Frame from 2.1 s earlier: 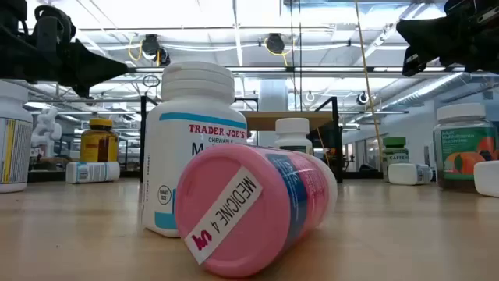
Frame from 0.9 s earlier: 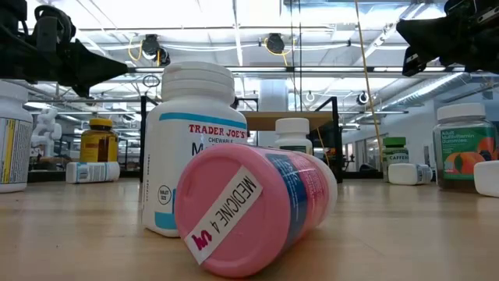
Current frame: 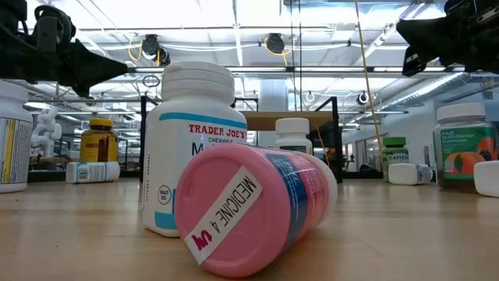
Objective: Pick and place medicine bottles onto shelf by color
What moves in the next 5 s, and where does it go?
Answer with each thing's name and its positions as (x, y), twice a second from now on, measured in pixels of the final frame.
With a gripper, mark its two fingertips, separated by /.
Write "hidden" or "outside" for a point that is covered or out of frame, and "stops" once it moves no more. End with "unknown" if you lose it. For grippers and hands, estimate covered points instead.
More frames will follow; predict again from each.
robot's left gripper: (129, 71)/(129, 70) (129, 71)/(129, 70) (129, 71)/(129, 70) (129, 71)/(129, 70) (129, 59)/(129, 58) (122, 28)/(122, 27) (125, 40)/(125, 39) (128, 60)/(128, 59) (144, 60)/(145, 56) (120, 73)/(132, 67) (97, 108)/(114, 109)
robot's right gripper: (397, 39)/(397, 39) (397, 38)/(397, 38) (397, 38)/(397, 38) (397, 37)/(397, 37) (392, 50)/(392, 50) (384, 50)/(384, 50) (374, 58)/(373, 64) (375, 41)/(374, 49) (372, 0)/(364, 15) outside/(362, 6) (362, 5)/(359, 18)

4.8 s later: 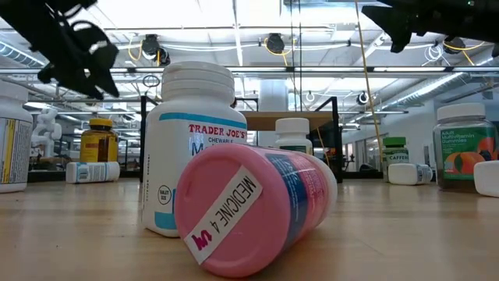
amber bottle with yellow cap: (99, 149) (99, 149) (105, 150) (110, 151) (112, 151) (113, 151) (114, 151) stops
robot's left gripper: (103, 100)/(119, 98) (91, 119)/(108, 122) (95, 127)/(112, 131) (99, 128)/(110, 131) (102, 126)/(109, 127) (108, 111)/(131, 115) (109, 122)/(130, 126) (114, 111)/(135, 112) (105, 108)/(130, 107) (105, 127)/(133, 124) (112, 134)/(133, 135)
robot's right gripper: outside/(361, 10) (359, 9)/(357, 21) (359, 9)/(356, 22) (359, 10)/(356, 23) (358, 13)/(356, 26) stops

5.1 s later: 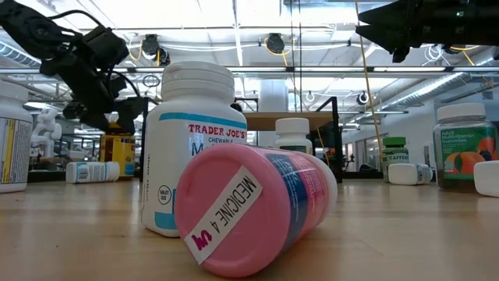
amber bottle with yellow cap: (118, 151) (116, 151) (116, 151) (116, 151) (115, 149) (115, 141) (114, 133) (115, 133) (127, 108) (143, 79) (173, 68)
robot's left gripper: (114, 134)/(133, 135) (115, 132)/(130, 132) (115, 131)/(130, 132) (116, 130)/(131, 132) (114, 131)/(130, 133) (115, 130)/(130, 131) (117, 114)/(132, 115) (118, 114)/(132, 114) (127, 94)/(140, 93) (148, 61)/(158, 59) (180, 50)/(188, 47)
robot's right gripper: (357, 17)/(355, 29) (357, 20)/(355, 32) (357, 22)/(355, 33) (357, 22)/(355, 33) (356, 24)/(355, 32) (356, 26)/(355, 35) (355, 31)/(354, 40) (355, 31)/(354, 40) (355, 32)/(354, 42) (353, 36)/(352, 46) (353, 36)/(352, 46)

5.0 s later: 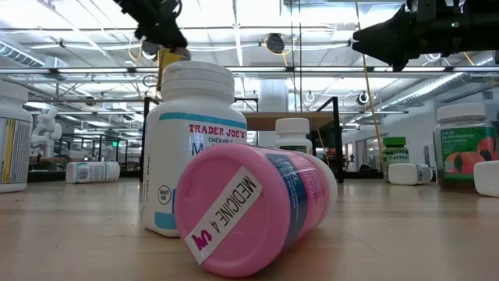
amber bottle with yellow cap: (173, 68) (189, 82) hidden hidden hidden hidden hidden hidden hidden hidden hidden
robot's left gripper: (180, 50)/(188, 47) (199, 60)/(204, 59) (199, 86)/(206, 84) (198, 85)/(206, 82) (194, 68)/(202, 66) (153, 63)/(162, 57) (136, 88)/(145, 85) (84, 78)/(85, 67) (24, 78)/(8, 71) (21, 91)/outside (32, 87)/(10, 84)
robot's right gripper: (353, 36)/(352, 46) (353, 38)/(352, 47) (353, 39)/(352, 48) (353, 43)/(352, 53) (353, 44)/(352, 54) (353, 43)/(352, 54) (353, 42)/(352, 53) (353, 42)/(352, 52) (353, 42)/(352, 52) (351, 49)/(349, 59) (350, 49)/(349, 59)

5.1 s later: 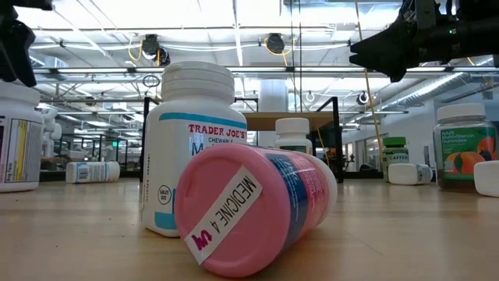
white bottle with purple label: (16, 138) (16, 138) (16, 139) (27, 140) (120, 76) (185, 63) hidden hidden hidden hidden hidden
robot's left gripper: (33, 83)/(12, 80) (28, 88)/(4, 83) (27, 98)/(5, 94) (44, 106)/(33, 105) (124, 47)/(131, 41) (181, 46)/(191, 44) (182, 78)/(194, 75) (183, 81)/(196, 77) (159, 42)/(173, 36) (104, 92)/(117, 89) (86, 142)/(104, 151)
robot's right gripper: (350, 49)/(349, 59) (350, 47)/(349, 57) (350, 46)/(349, 57) (350, 45)/(349, 55) (350, 37)/(349, 48) (349, 33)/(348, 44) (349, 38)/(348, 49) stops

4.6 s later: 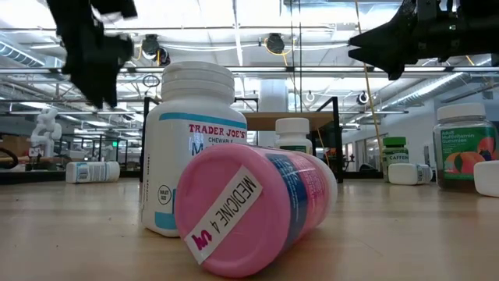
white bottle with blue label: (93, 173) (95, 173) (97, 173) (105, 161) (117, 141) (151, 101) (218, 33) (226, 45) (227, 52) (239, 50) (253, 45)
robot's left gripper: (100, 111)/(113, 112) (87, 145)/(105, 155) (86, 168)/(103, 177) (87, 181)/(98, 184) (91, 171)/(101, 172) (158, 105)/(152, 97) (223, 52)/(232, 54) (229, 58)/(242, 62) (232, 61)/(244, 66) (232, 61)/(248, 67) (234, 16)/(239, 8)
robot's right gripper: (350, 41)/(348, 53) (350, 39)/(348, 50) (351, 36)/(348, 48) (351, 36)/(348, 48) (353, 28)/(346, 44) outside/(309, 16) (254, 9)/(257, 38) (225, 26)/(236, 45) (221, 43)/(231, 57) (232, 38)/(239, 48) (263, 26)/(258, 39)

